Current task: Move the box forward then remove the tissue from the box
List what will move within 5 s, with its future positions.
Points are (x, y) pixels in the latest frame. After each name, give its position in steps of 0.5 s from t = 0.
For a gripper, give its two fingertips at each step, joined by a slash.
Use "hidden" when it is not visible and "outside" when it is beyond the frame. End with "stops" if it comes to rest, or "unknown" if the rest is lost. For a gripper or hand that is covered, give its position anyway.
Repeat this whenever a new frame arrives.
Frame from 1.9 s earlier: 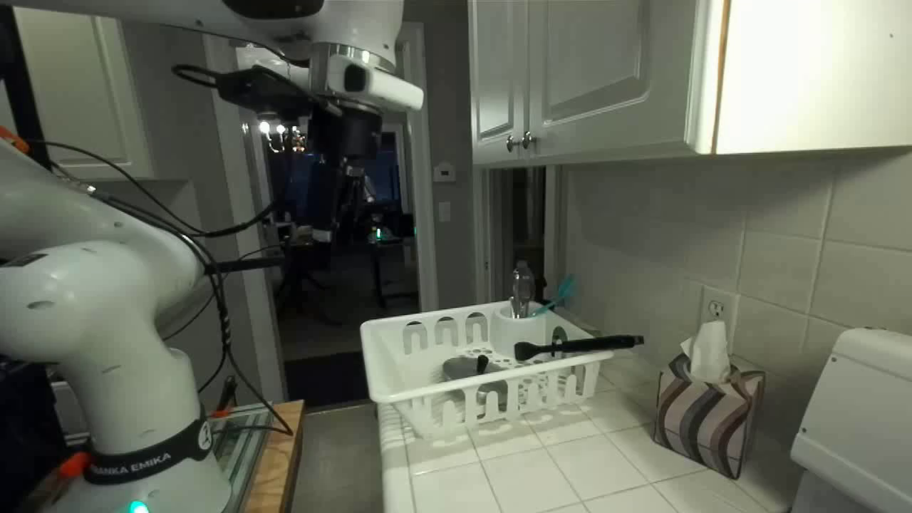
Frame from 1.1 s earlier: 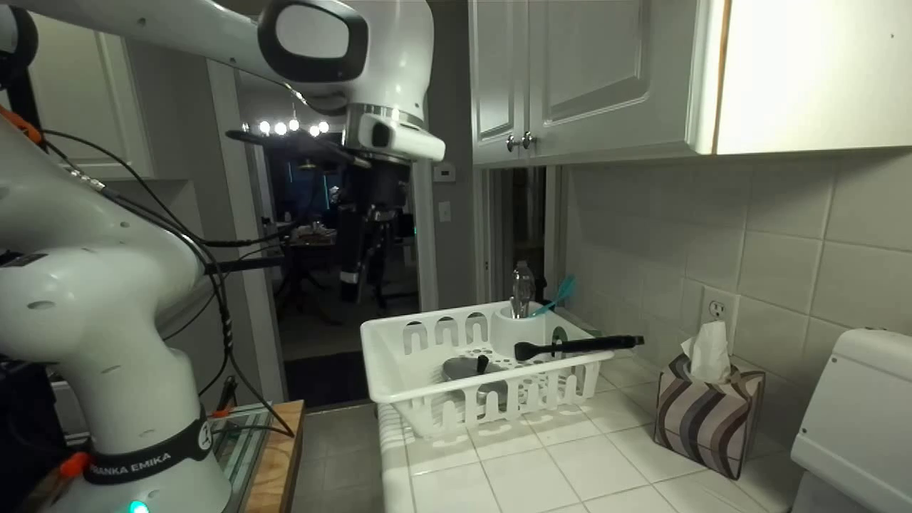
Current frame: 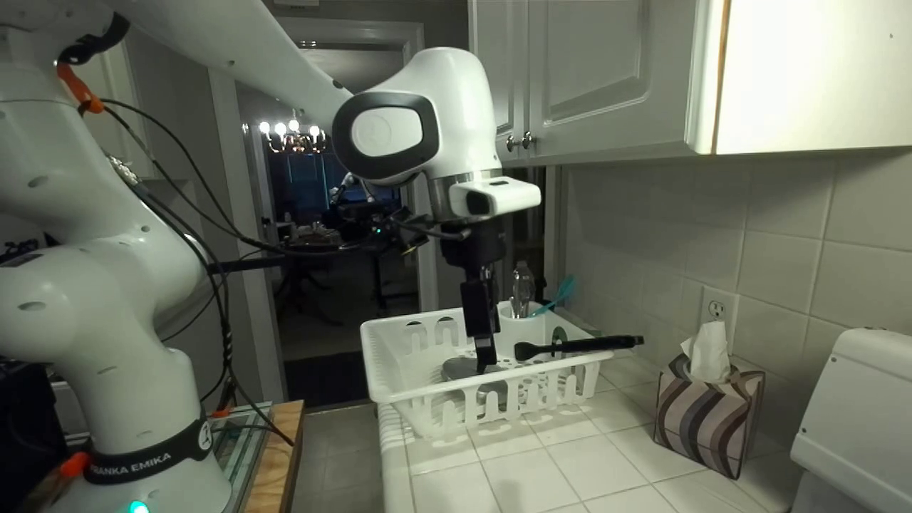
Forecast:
gripper: (489, 363)/(494, 334) (524, 360)/(533, 327) (581, 385)/(588, 347) (624, 378)/(623, 344) (632, 385)/(626, 349) (655, 378)/(637, 344) (677, 372)/(652, 341) (686, 380)/(659, 350) (703, 370)/(671, 342) (701, 373)/(669, 346) (699, 385)/(666, 360)

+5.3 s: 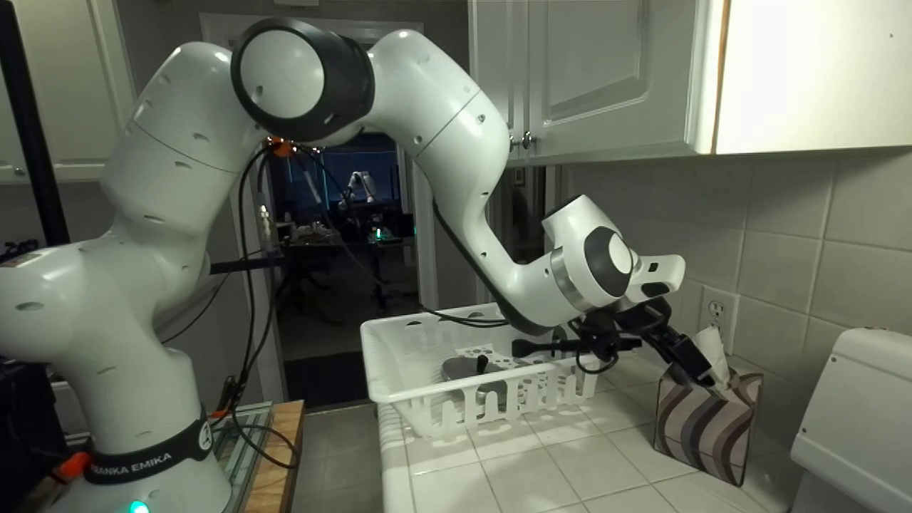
striped tissue box: (707, 420) (719, 427) (720, 427) (719, 429) (720, 430) (721, 435) (720, 442) (720, 449) (701, 450) (678, 449) (654, 449)
white tissue: (708, 359) (719, 364) (720, 365) (717, 368) (718, 375) (718, 378) (717, 379) (717, 380) (698, 382) (675, 385) (651, 387)
gripper: (706, 385)/(673, 361) (719, 386)/(686, 365) (715, 382)/(684, 356) (710, 401)/(679, 374) (710, 412)/(676, 389) (710, 411)/(673, 389) (711, 409)/(662, 395) (697, 405)/(643, 392) (636, 407)/(594, 387) (623, 414)/(588, 392) (630, 424)/(611, 400)

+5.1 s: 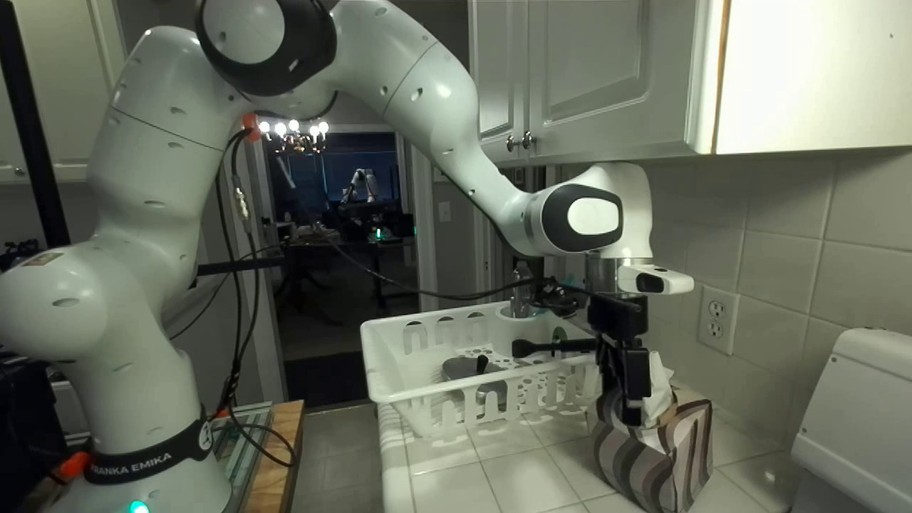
striped tissue box: (651, 449) (650, 463) (649, 477) (640, 482) stops
white tissue: (648, 388) (649, 402) (650, 417) (643, 432) (643, 432) (643, 432) (643, 432) (643, 432) (643, 432) (643, 431) (641, 424)
gripper: (632, 425)/(613, 401) (655, 427)/(613, 406) (622, 439)/(572, 415) (563, 434)/(521, 408) (571, 425)/(528, 402) (609, 404)/(569, 383) (661, 395)/(622, 370) (688, 399)/(655, 376) (657, 404)/(641, 391) (650, 411)/(648, 409) (638, 397)/(638, 396)

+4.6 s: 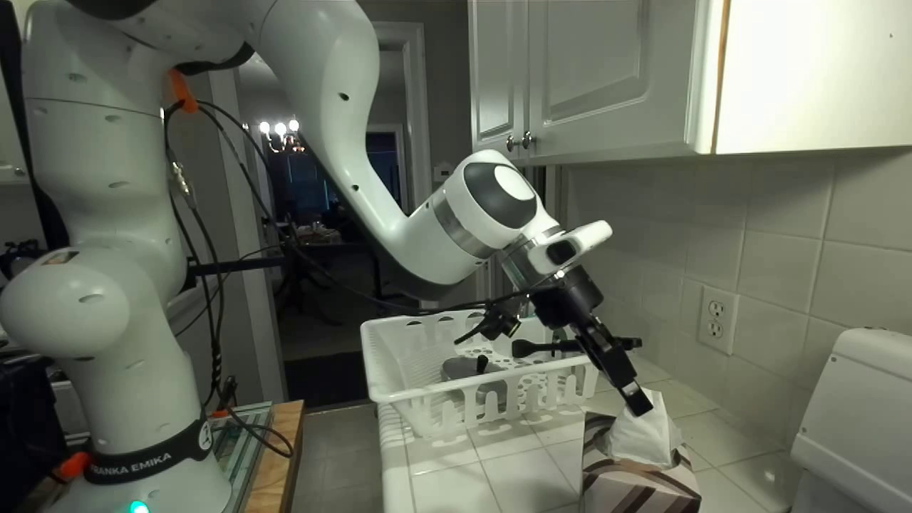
white tissue: (643, 430) (640, 422) (631, 407) (630, 385) (631, 359) (623, 346) (600, 346) (571, 329) (541, 312) (512, 302) (482, 295)
white tissue: hidden hidden hidden hidden hidden hidden (620, 415) (611, 409) (601, 403) (590, 399) (584, 396)
gripper: (645, 410)/(645, 410) (638, 393)/(638, 393) (624, 369)/(624, 369) (628, 322)/(628, 321) (633, 280)/(633, 280) (614, 257)/(614, 257) (572, 257)/(571, 257) (551, 240)/(551, 239) (529, 224)/(529, 224) (503, 218)/(503, 218) (478, 213)/(478, 213)

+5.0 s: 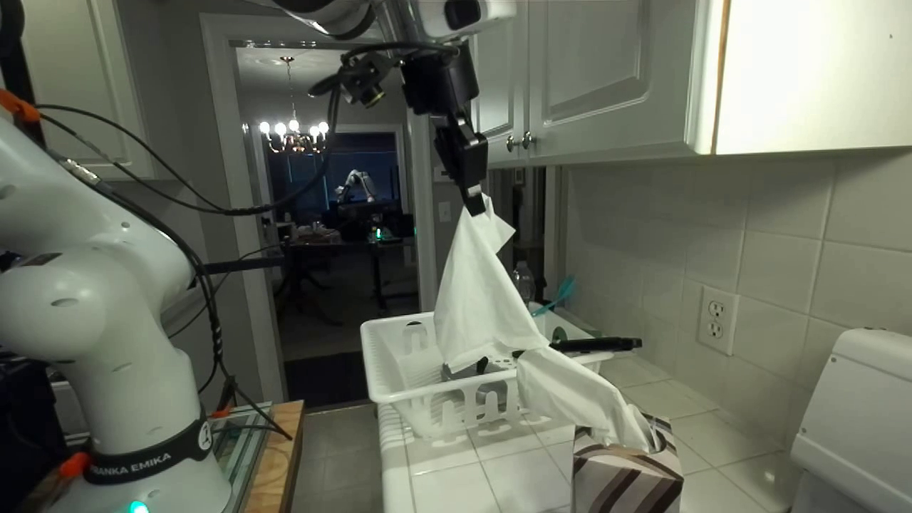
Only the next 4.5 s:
white tissue: (482, 295) (430, 284) (426, 310) (430, 337) (444, 354) (451, 363) (470, 429) (492, 479) stops
gripper: (478, 213)/(478, 213) (455, 199)/(455, 199) (445, 221)/(445, 221) (460, 262)/(460, 262) (473, 280)/(473, 280) (478, 285)/(478, 285) (484, 289)/(474, 284) (489, 292)/(469, 279) (488, 282)/(468, 266) unknown

